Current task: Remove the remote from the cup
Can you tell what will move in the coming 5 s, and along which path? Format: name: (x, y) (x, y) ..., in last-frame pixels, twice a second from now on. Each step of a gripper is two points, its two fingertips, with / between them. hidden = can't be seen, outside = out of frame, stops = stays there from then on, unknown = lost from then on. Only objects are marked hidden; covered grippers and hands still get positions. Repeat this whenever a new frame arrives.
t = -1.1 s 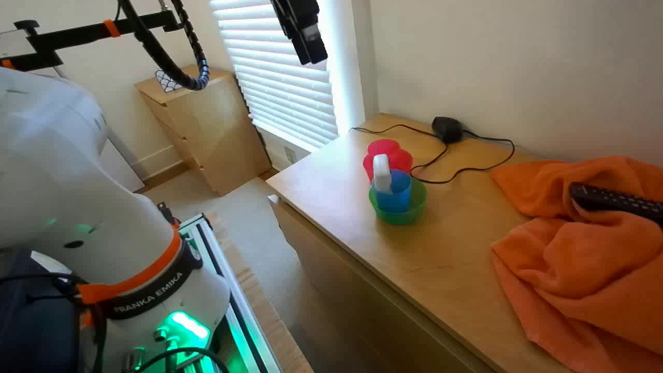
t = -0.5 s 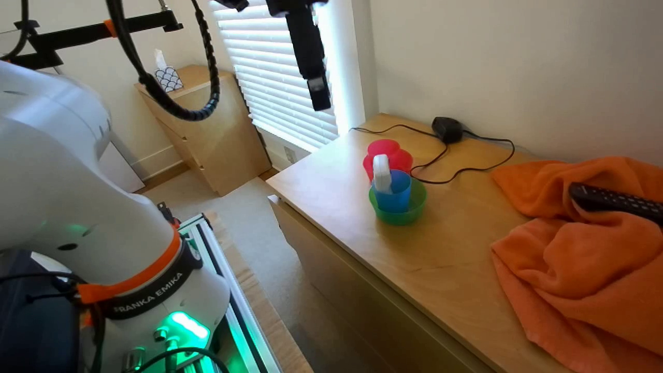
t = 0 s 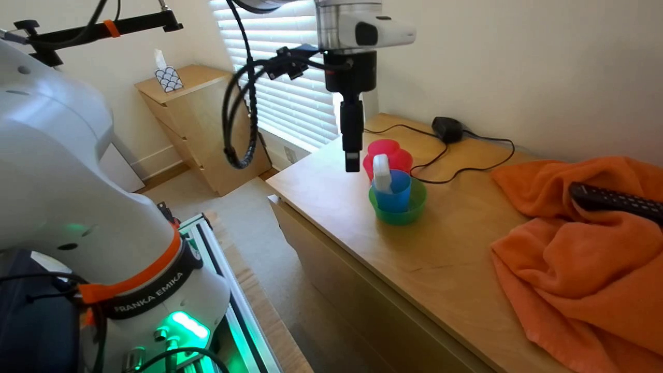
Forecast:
white remote: (384, 181) (384, 181) (384, 181) (384, 181) (385, 182) (385, 180) (379, 168) (417, 130) (444, 136) (454, 154) (538, 152)
gripper: (354, 171)/(352, 151) (374, 172)/(367, 148) (375, 171)/(367, 147) (388, 175)/(380, 150) (383, 184)/(374, 159) (385, 183)/(378, 165) (377, 168)/(369, 150) (419, 111)/(413, 94) (436, 123)/(430, 105) (442, 152)/(428, 134) (487, 153)/(456, 141)

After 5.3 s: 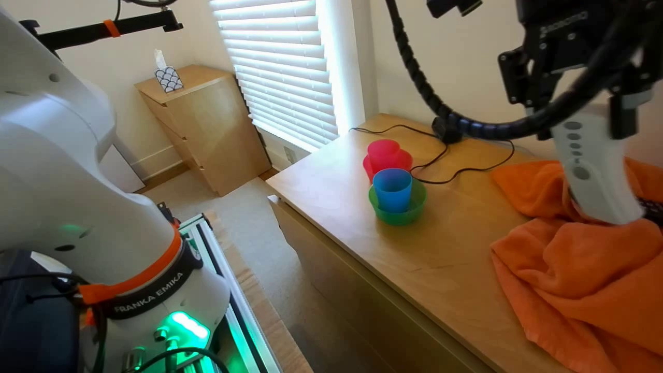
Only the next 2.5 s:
white remote: (594, 151) hidden (660, 181) (661, 188) (653, 214) (656, 224)
gripper: (626, 136)/(554, 139) outside outside/(662, 178) outside/(644, 186) outside/(638, 203) (640, 208)/(598, 192)

